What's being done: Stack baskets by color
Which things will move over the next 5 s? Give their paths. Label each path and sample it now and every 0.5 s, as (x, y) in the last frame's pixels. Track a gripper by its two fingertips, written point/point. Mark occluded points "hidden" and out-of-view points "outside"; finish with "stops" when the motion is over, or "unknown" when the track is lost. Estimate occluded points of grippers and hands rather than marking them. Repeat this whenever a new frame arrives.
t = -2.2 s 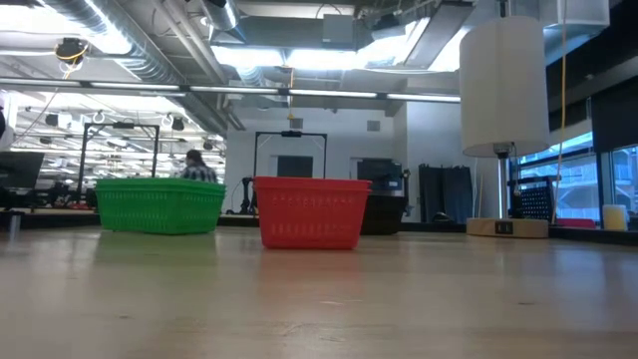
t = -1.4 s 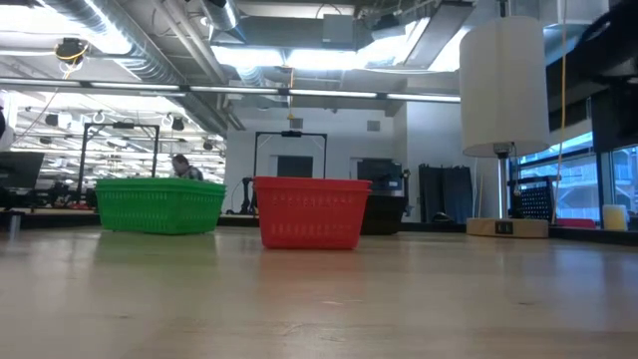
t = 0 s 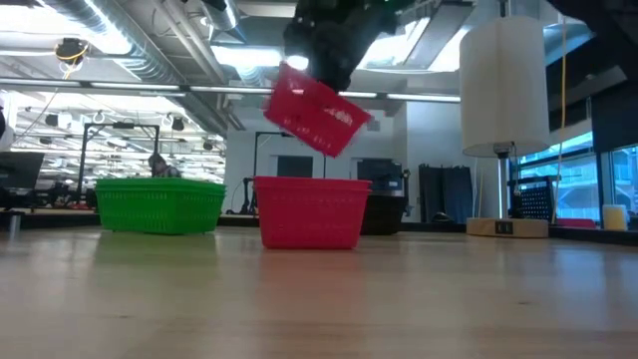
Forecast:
red plastic basket: (316, 111) (320, 148) (313, 182) (313, 182) (313, 188) (313, 194) (313, 199) stops
stack of green baskets: (161, 205) (161, 205) (161, 205) (161, 205) (161, 205) (161, 205) (161, 205) (161, 205) (161, 205) (166, 206) (192, 207)
robot's left gripper: (226, 9)/(224, 6) (226, 9)/(223, 7) (226, 10)/(223, 7) (225, 10)/(223, 7) (225, 10)/(223, 7) (225, 10)/(223, 7) (225, 11)/(223, 8) (212, 50)/(214, 48) (202, 121)/(202, 121) (190, 186)/(190, 186) (202, 205)/(202, 205)
robot's right gripper: (295, 116)/(295, 116) (295, 154)/(295, 154) (293, 149)/(292, 154) (285, 118)/(284, 126) (295, 164)/(295, 165) (289, 138)/(289, 138) (300, 166)/(300, 166) (301, 107)/(301, 107) (333, 33)/(333, 33) (360, 9)/(360, 9) (364, 11)/(364, 11)

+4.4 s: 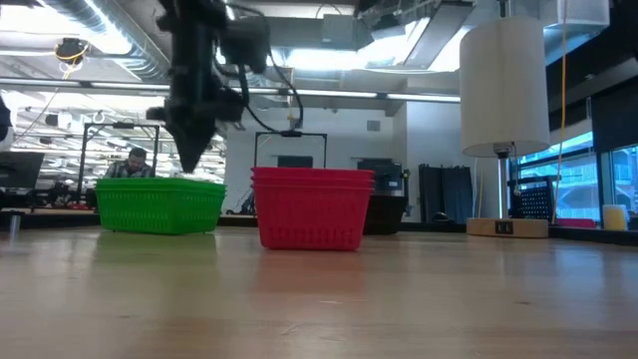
stack of green baskets: (161, 205) (187, 207) (214, 208) (241, 208) stops
robot's left gripper: (189, 176)/(189, 176) (197, 206)/(197, 206) (253, 207)/(253, 207) (275, 205)/(275, 205) (263, 94)/(263, 94) outside outside outside outside outside (123, 7)/(123, 7)
robot's right gripper: (358, 11)/(358, 11) (364, 11)/(364, 11) (366, 12)/(366, 12) (368, 13)/(368, 13) outside outside outside outside outside outside (524, 5)/(524, 5)

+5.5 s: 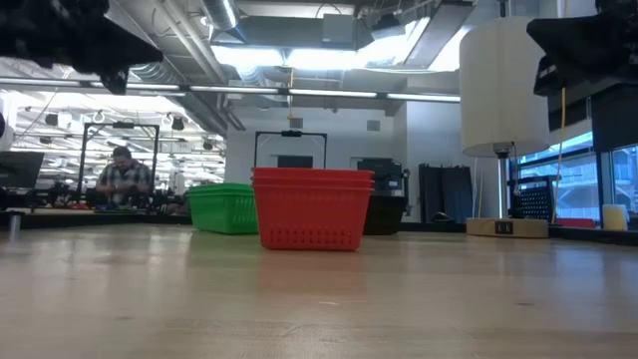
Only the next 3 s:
robot's left gripper: (159, 55)/(159, 55) (163, 76)/(163, 76) (158, 91)/(158, 91) stops
robot's right gripper: (529, 26)/(529, 26) (542, 22)/(542, 22) (540, 37)/(540, 37) stops

